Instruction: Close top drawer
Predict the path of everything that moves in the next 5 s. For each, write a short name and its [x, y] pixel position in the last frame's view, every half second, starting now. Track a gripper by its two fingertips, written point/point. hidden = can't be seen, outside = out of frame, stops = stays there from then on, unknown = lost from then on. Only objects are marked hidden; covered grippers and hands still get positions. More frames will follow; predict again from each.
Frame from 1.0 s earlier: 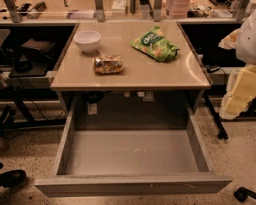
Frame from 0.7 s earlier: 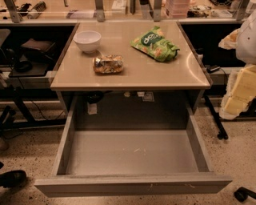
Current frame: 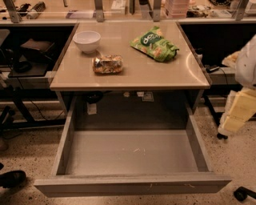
gray drawer: [132, 147] [132, 147] [132, 147] [132, 147] [132, 147] [132, 147] [132, 147] [132, 145] [132, 139] [132, 136] [132, 136]
robot gripper with yellow fingers: [224, 132]/[223, 62] [237, 164]/[237, 94] [241, 177]/[242, 106] [245, 183]/[244, 114] [254, 197]/[249, 136] [248, 203]/[232, 163] [242, 203]/[225, 182] [235, 203]/[220, 187] [226, 203]/[212, 174] [217, 203]/[202, 162] [208, 203]/[190, 153]

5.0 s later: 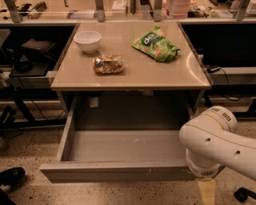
gray drawer: [132, 136] [132, 136] [132, 136] [132, 135] [132, 135] [132, 128] [131, 122] [131, 117] [131, 115] [130, 108] [130, 104]
robot gripper with yellow fingers: [208, 203]/[190, 153] [211, 203]/[192, 161] [213, 203]/[192, 165] [213, 203]/[189, 169] [213, 203]/[187, 173] [209, 203]/[185, 165] [206, 203]/[184, 158] [203, 201]/[182, 150] [203, 188]/[182, 143] [202, 184]/[181, 136] [198, 172]/[177, 127]

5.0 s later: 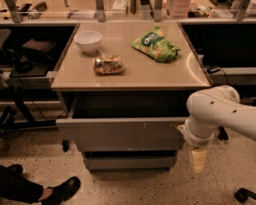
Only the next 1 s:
gray drawer: [130, 104] [130, 99] [130, 94]
robot gripper with yellow fingers: [198, 172]/[177, 127] [191, 160]/[172, 120] [183, 149]/[166, 113]

